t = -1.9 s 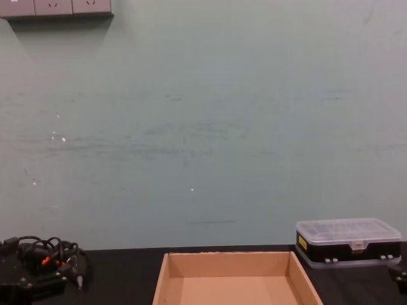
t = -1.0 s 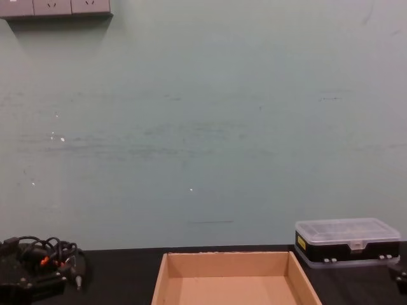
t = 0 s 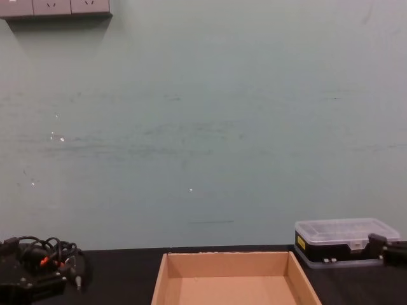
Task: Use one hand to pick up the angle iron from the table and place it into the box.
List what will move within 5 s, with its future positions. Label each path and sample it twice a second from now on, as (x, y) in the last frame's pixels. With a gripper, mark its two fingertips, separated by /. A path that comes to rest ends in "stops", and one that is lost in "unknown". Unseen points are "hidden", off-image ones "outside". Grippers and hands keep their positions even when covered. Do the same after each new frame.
robot's right gripper: (374, 240)/outside (349, 280)/(370, 243) outside outside outside outside outside outside outside outside outside

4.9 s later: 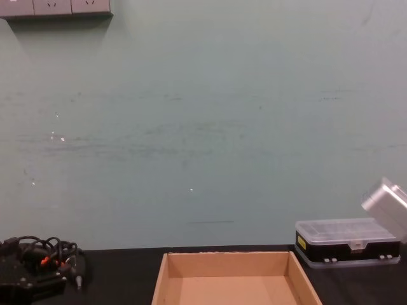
silver metal angle bracket: hidden hidden (294, 241) (277, 250) (257, 272) (248, 292) (245, 301) stops
robot's right gripper: outside outside (288, 238)/(300, 227) (261, 239)/(274, 230) (239, 267)/(252, 258) (230, 290)/(243, 279) (228, 293)/(241, 283) (223, 296)/(246, 278) (221, 298)/(250, 276) (227, 277)/(256, 255) (237, 255)/(260, 228)

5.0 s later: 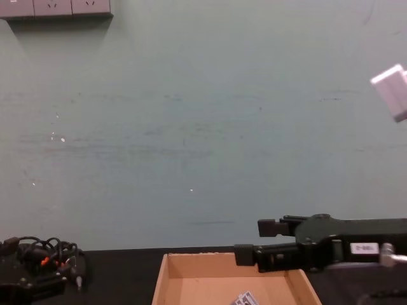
robot's right gripper: (237, 255)/(260, 228) outside/(285, 283) outside outside outside outside outside outside outside outside outside

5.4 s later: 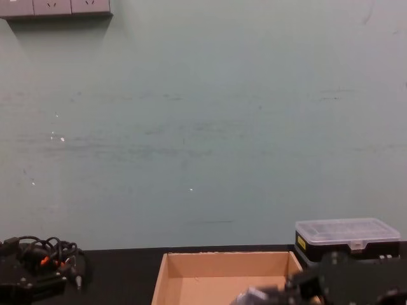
silver metal angle bracket: (256, 304) (256, 238) (252, 241) (248, 244) (247, 262) (246, 275) (244, 282) stops
robot's right gripper: outside (254, 229)/(257, 225) (245, 218)/(248, 216) (242, 236)/(245, 234) (239, 257)/(243, 255) (238, 259)/(242, 256) (228, 263)/(247, 252) (223, 267)/(254, 249) (224, 265)/(255, 247) (232, 237)/(264, 221) (225, 239)/(254, 218)

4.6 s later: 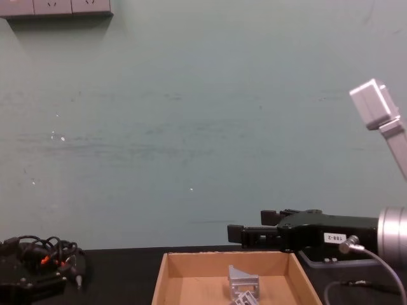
robot's right gripper: (231, 234)/(263, 218) (221, 250)/(247, 226) outside/(210, 281) outside outside outside outside outside outside outside outside

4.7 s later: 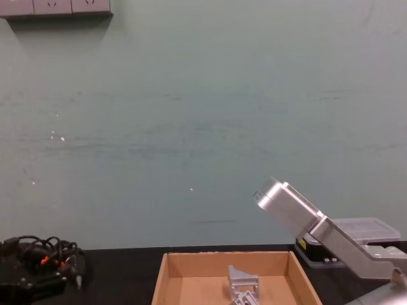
silver metal angle bracket: hidden hidden hidden (205, 294) (213, 251) (205, 245) (200, 269) (204, 289) (205, 299) stops
robot's right gripper: outside outside outside outside/(196, 288) (212, 236)/(223, 225) (196, 233)/(209, 225) (189, 265)/(203, 257) (192, 274)/(206, 267) (185, 276)/(210, 264) (183, 278)/(214, 262) (184, 232)/(215, 216)

